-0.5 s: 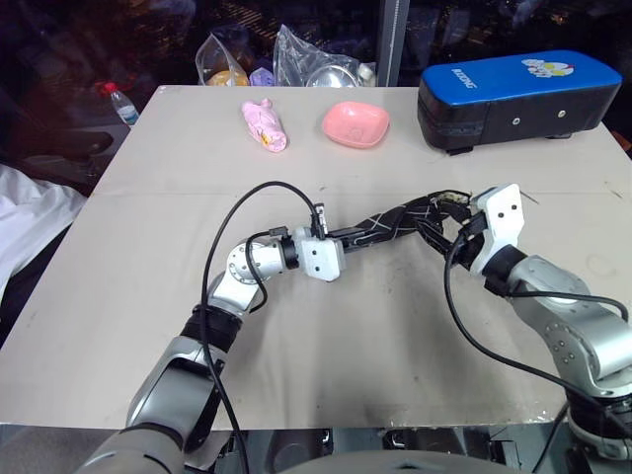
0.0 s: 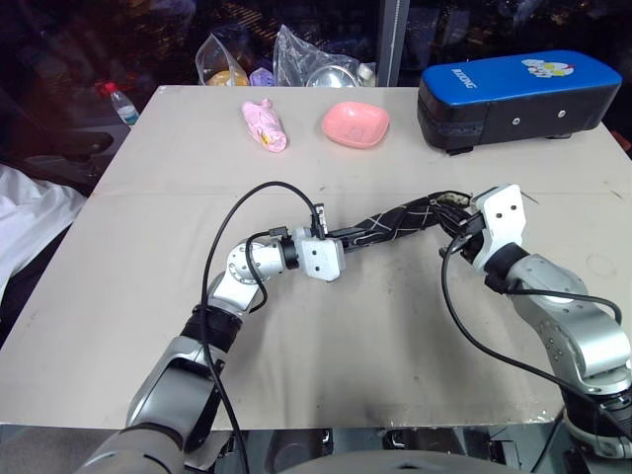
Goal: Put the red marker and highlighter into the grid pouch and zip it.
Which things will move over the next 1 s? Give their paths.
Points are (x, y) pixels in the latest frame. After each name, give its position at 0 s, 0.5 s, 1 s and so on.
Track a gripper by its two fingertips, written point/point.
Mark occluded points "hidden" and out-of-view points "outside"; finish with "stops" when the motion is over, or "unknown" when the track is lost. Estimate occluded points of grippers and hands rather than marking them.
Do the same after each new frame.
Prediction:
left gripper: (387, 230)/(390, 235) (391, 227)/(394, 232) (386, 202)/(388, 207)
right gripper: (432, 206)/(436, 202) (456, 191)/(460, 188) (465, 188)/(469, 185)

